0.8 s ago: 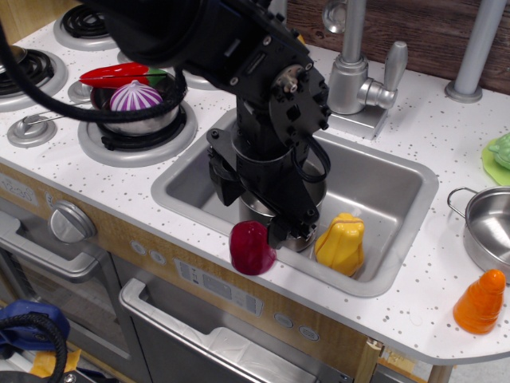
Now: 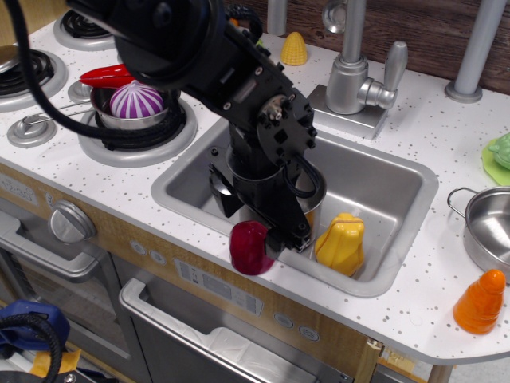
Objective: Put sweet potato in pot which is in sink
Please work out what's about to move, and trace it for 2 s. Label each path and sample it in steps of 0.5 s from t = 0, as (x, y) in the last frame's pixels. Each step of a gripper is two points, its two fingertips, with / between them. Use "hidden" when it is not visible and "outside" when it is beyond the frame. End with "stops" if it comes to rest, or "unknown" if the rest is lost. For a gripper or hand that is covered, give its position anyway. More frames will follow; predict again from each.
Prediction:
dark red sweet potato: (253, 248) (253, 251) (252, 251) (245, 233) (253, 170)
black gripper: (229, 216)/(273, 256) (230, 232)/(271, 268) (233, 243)/(268, 273) (228, 227)/(260, 255) (238, 162)/(269, 190)

